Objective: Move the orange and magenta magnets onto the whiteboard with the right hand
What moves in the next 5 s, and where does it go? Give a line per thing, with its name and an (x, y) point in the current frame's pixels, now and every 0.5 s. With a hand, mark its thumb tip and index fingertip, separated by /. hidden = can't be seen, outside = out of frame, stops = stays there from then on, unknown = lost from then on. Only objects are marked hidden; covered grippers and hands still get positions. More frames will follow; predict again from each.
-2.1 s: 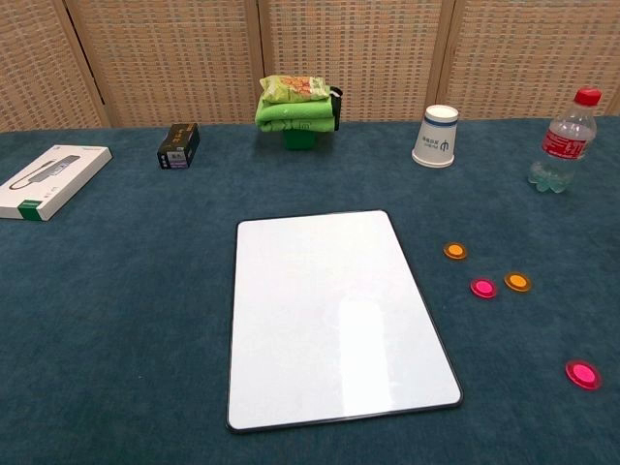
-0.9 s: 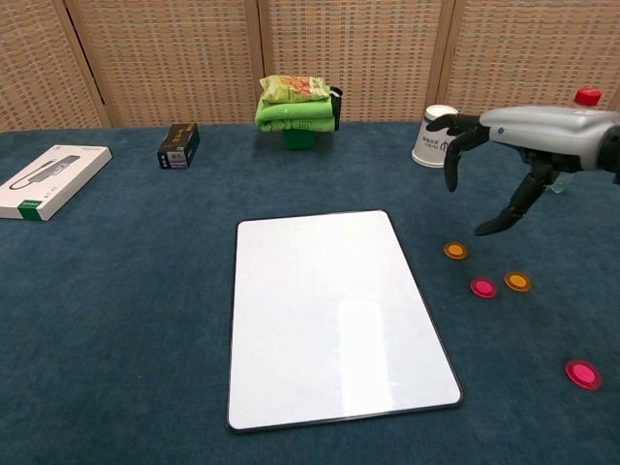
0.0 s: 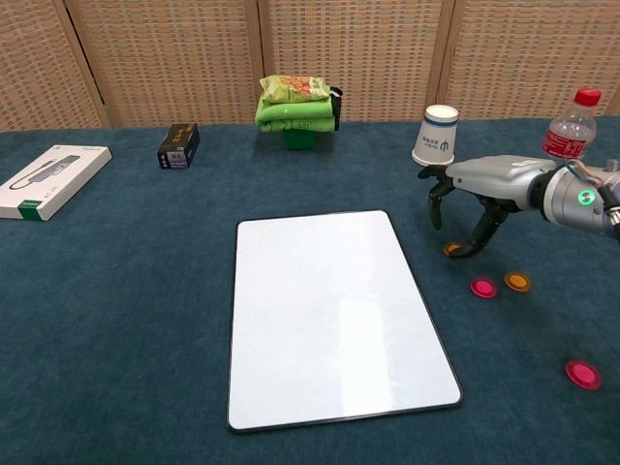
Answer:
orange round magnet: (455, 251) (455, 251) (452, 249) (414, 211) (348, 248) (335, 256) stops
right robot hand: (449, 255)/(437, 229) (456, 264)/(444, 237) (457, 259)/(449, 242) (417, 220)/(409, 204) (364, 233)/(336, 178) (455, 249)/(421, 195) (503, 284)/(474, 234) (500, 294)/(474, 249) (491, 301)/(471, 266) (483, 300)/(471, 276) (478, 301)/(474, 281)

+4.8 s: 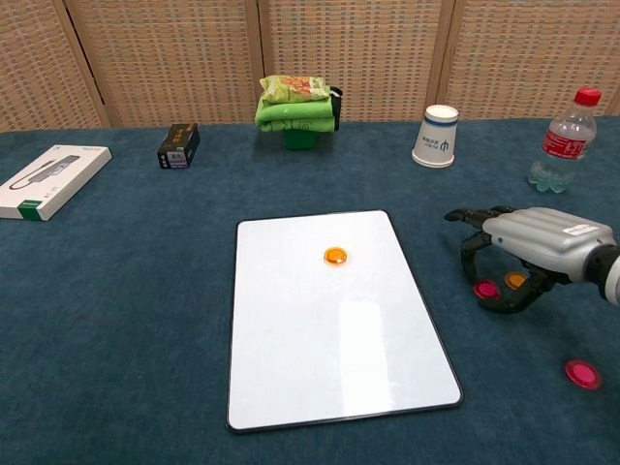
magenta round magnet: (486, 290) (484, 284) (394, 266) (343, 282) (333, 297) stops
orange round magnet: (517, 282) (517, 282) (517, 282) (517, 282) (517, 282) (517, 282) (517, 282) (517, 284) (481, 261) (412, 244) (392, 242)
right robot hand: (480, 303)/(475, 283) (477, 296)/(472, 278) (385, 281)/(380, 261) (359, 282)/(330, 226) (455, 284)/(426, 232) (535, 293)/(516, 257) (520, 295)/(505, 266) (514, 298)/(507, 275) (478, 273)/(471, 252) (408, 256)/(404, 237) (387, 255)/(384, 236)

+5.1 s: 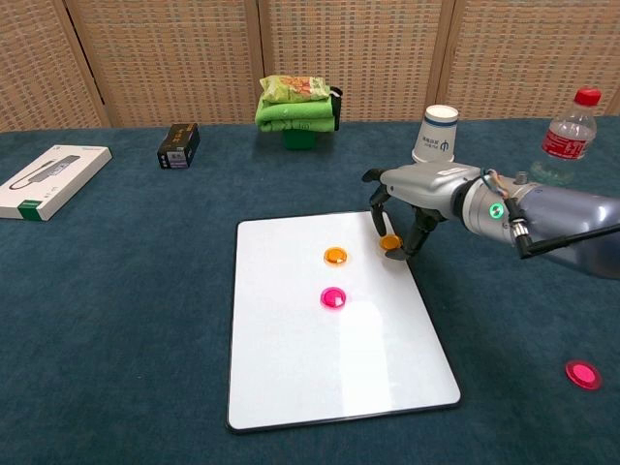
orange round magnet: (390, 242) (388, 255) stops
magenta round magnet: (583, 374) (583, 374) (583, 374) (583, 374) (583, 374) (583, 374) (583, 374) (583, 374) (586, 379) (497, 294) (419, 294)
right robot hand: (386, 255)/(383, 236) (382, 261)/(364, 227) (449, 253)/(426, 212) (557, 309)/(530, 269) (600, 356)/(571, 317) (602, 382)/(572, 342) (596, 393)/(565, 353) (589, 397)/(560, 357) (590, 398)/(572, 366) (501, 311)/(485, 284) (419, 310)/(408, 287)

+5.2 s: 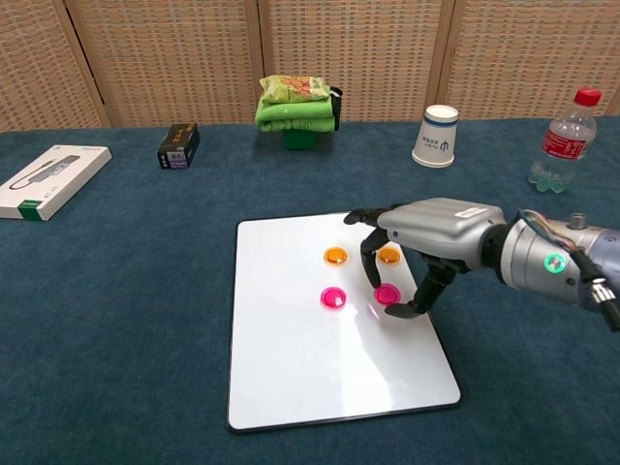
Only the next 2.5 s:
right robot hand: (386, 310)/(377, 288) (380, 311)/(373, 288) (380, 310)/(374, 288) (381, 311)/(374, 290) (382, 310)/(371, 288) (389, 270)/(374, 244)

